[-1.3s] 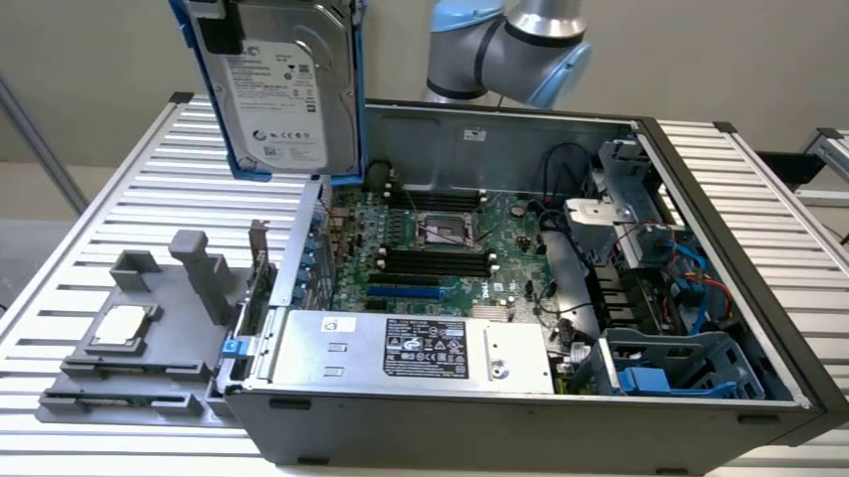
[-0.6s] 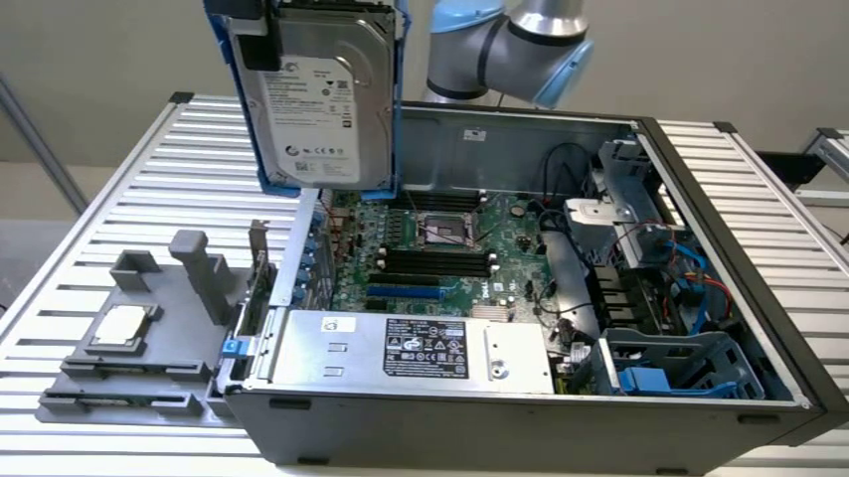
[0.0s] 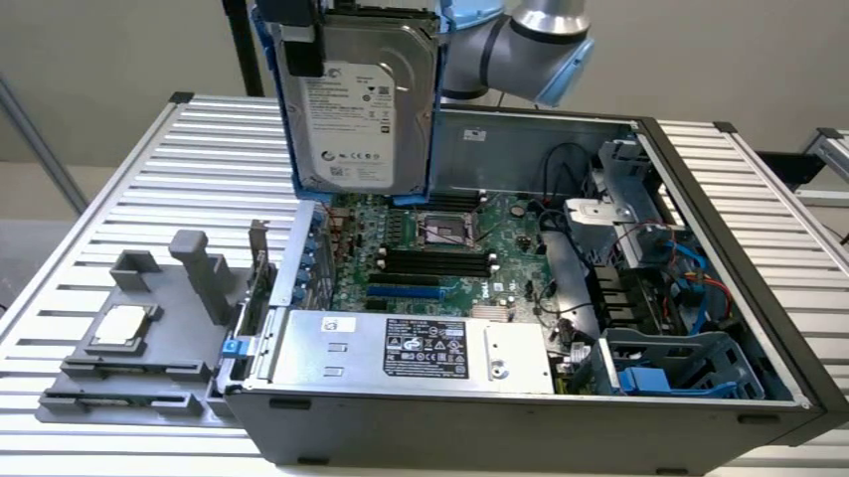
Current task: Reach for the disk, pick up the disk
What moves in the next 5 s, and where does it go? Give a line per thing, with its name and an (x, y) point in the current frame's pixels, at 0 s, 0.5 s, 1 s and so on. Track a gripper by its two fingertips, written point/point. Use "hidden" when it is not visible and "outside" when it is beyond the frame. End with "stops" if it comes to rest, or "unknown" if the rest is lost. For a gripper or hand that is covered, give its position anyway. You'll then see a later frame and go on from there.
hard disk in blue caddy: (358, 106) (389, 109) (420, 112) (451, 115) (491, 121) (517, 125) (547, 131) (580, 136) (612, 146) (644, 158) (674, 173)
black robot gripper: (306, 76)/(309, 66) (338, 78)/(339, 69) (372, 82)/(373, 73) (409, 86)/(409, 77) (452, 90)/(451, 81) (483, 94)/(480, 85) (516, 99)/(513, 90) (552, 106)/(548, 97) (588, 116)/(583, 107) (622, 128)/(616, 119) (653, 143)/(647, 133)

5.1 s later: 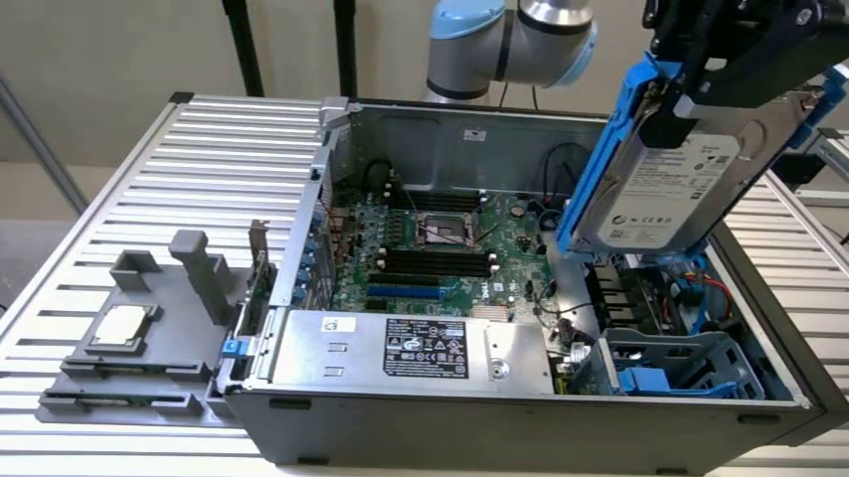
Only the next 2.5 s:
hard disk in blue caddy: (681, 176) (709, 193) (738, 211) (777, 232) (794, 242) (803, 248)
black robot gripper: (659, 146)/(653, 136) (691, 165)/(684, 155) (723, 184)/(715, 174) (766, 205)/(757, 195) (785, 217)/(776, 206) (793, 225)/(784, 215)

